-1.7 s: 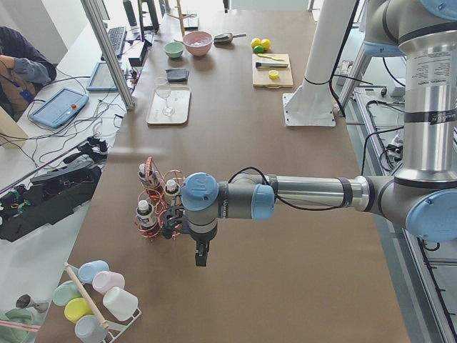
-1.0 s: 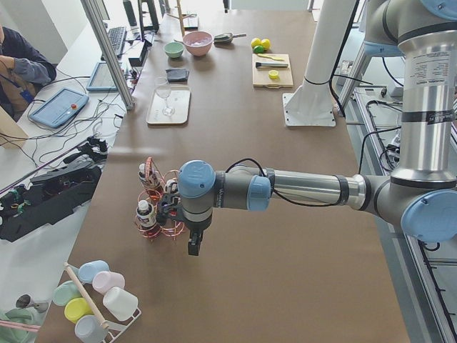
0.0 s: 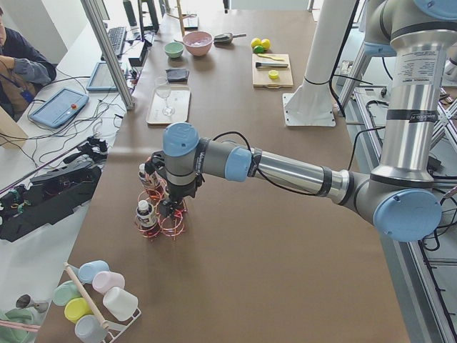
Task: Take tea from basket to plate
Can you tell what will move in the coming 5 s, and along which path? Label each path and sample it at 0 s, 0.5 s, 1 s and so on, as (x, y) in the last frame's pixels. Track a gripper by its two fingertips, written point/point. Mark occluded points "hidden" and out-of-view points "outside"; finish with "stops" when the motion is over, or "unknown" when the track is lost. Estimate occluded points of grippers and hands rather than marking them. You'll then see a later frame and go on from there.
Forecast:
copper wire basket: (162, 203) (162, 203) (162, 203) (162, 203) (162, 203) (162, 203) (162, 203) (165, 197) (167, 192) (171, 183) (185, 157)
tea bottle with white cap: (150, 181) (150, 181) (150, 181) (150, 181) (150, 181) (150, 181) (150, 181) (152, 176) (154, 171) (158, 164) (172, 139)
tea bottle with white cap: (147, 217) (147, 217) (147, 217) (147, 217) (147, 217) (147, 217) (147, 217) (149, 212) (151, 206) (154, 198) (170, 171)
tea bottle with white cap: (174, 196) (174, 196) (174, 196) (174, 196) (174, 196) (174, 196) (174, 196) (176, 190) (178, 185) (181, 177) (194, 152)
robot's left gripper: (171, 215)/(191, 198) (146, 191)/(173, 184) (128, 182)/(157, 180) (134, 178)/(161, 175) (136, 170)/(162, 167) (138, 170)/(161, 168) (141, 173)/(161, 172) (148, 173)/(155, 173) (148, 168)/(154, 168) (153, 147)/(160, 147) (167, 118)/(173, 118)

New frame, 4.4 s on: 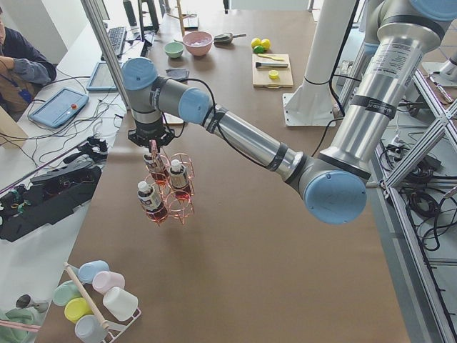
copper wire basket: (169, 186) (183, 160) (198, 133) (212, 112) (227, 100) (241, 89) (239, 90) (236, 91) stops
tea bottle with white cap: (156, 166) (171, 142) (185, 118) (200, 99) (215, 87) (230, 77) (228, 78) (226, 79) stops
tea bottle with white cap: (152, 202) (169, 174) (185, 147) (201, 125) (216, 112) (231, 100) (229, 101) stops
tea bottle with white cap: (180, 180) (193, 155) (205, 130) (218, 110) (233, 97) (246, 86) (245, 87) (243, 89) stops
robot's left gripper: (152, 151)/(159, 150) (165, 121)/(171, 121) (184, 96)/(190, 96) (204, 76)/(209, 76) (222, 65)/(227, 65) (231, 58)/(236, 58) (231, 59)/(236, 59) (230, 61)/(234, 61) stops
robot's right gripper: (227, 13)/(226, 7) (228, 14)/(226, 8) (225, 15)/(223, 8) (222, 15)/(217, 9) (223, 25)/(215, 22) (223, 35)/(212, 31) (221, 35)/(209, 32) (219, 49)/(207, 46) (224, 58)/(212, 55) (227, 63)/(215, 59) (228, 68)/(217, 64)

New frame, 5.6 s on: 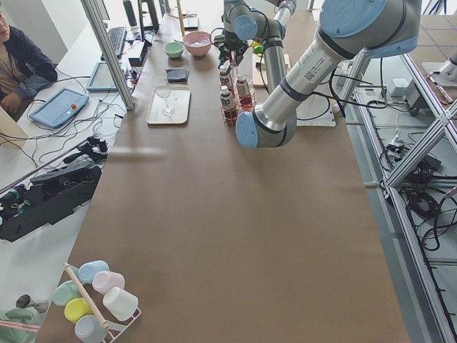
copper wire basket: (237, 94) (235, 94) (235, 93) (235, 91) (234, 91) (233, 91) (222, 91) (206, 101) (187, 115) (177, 137) (168, 160)
tea bottle with white cap: (226, 81) (225, 79) (218, 71) (208, 61) (192, 59) (173, 62) (168, 72) (167, 78) (168, 82) hidden hidden
tea bottle with white cap: (228, 104) (226, 104) (226, 103) (226, 102) (225, 102) (224, 102) (213, 102) (195, 113) (174, 128) (162, 151) (150, 174)
tea bottle with white cap: (243, 91) (242, 91) (241, 90) (241, 89) (241, 89) (240, 89) (229, 89) (214, 99) (196, 114) (186, 135) (176, 156)
robot's left gripper: (231, 63)/(235, 63) (231, 63)/(235, 63) (231, 63)/(235, 63) (231, 63)/(235, 62) (231, 62)/(235, 62) (230, 62)/(235, 61) (221, 59)/(225, 59) (203, 69)/(208, 69) (181, 81)/(186, 81) (163, 101)/(169, 101) (148, 126)/(154, 126)
robot's right gripper: (228, 72)/(219, 68) (224, 70)/(220, 69) (217, 62)/(213, 60) (205, 48)/(201, 46) (191, 37)/(188, 35) (167, 46)/(165, 43) (160, 58)/(158, 55) (162, 63)/(160, 60) (163, 66)/(161, 64) (166, 68)/(161, 62) (166, 64)/(160, 57)

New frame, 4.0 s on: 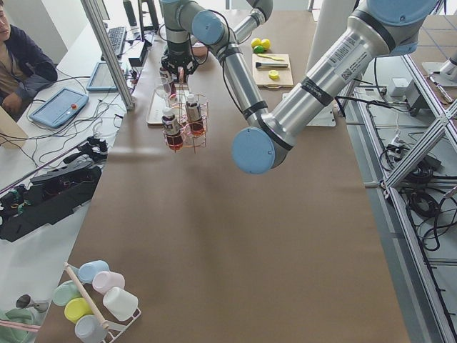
copper wire basket: (186, 116) (176, 139) (167, 162) (158, 184) (156, 200) (157, 206) (159, 213) stops
tea bottle with white cap: (172, 129) (161, 153) (149, 177) (139, 199) (135, 216) (136, 222) (136, 229) stops
tea bottle with white cap: (194, 116) (185, 137) (175, 159) (167, 179) (164, 195) (164, 201) (164, 207) stops
robot's left gripper: (179, 82)/(185, 83) (162, 103)/(168, 104) (147, 128)/(153, 129) (136, 153)/(143, 153) (136, 171)/(142, 171) (132, 181)/(139, 181) (134, 187)/(141, 187) stops
robot's right gripper: (163, 66)/(161, 64) (166, 68)/(161, 62) (166, 63)/(160, 56) (176, 45)/(171, 37) (193, 33)/(192, 22) (210, 19)/(208, 8) (227, 8)/(228, 2) stops

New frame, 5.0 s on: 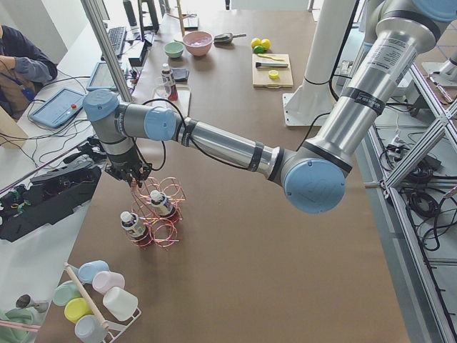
robot's left gripper: (134, 186)/(141, 186) (127, 185)/(147, 185) (123, 187)/(151, 187) (128, 206)/(157, 204) (147, 233)/(174, 220) (176, 247)/(192, 223) (186, 248)/(196, 222) (191, 248)/(198, 221) (191, 248)/(198, 221) (191, 253)/(199, 226) (193, 254)/(201, 227)

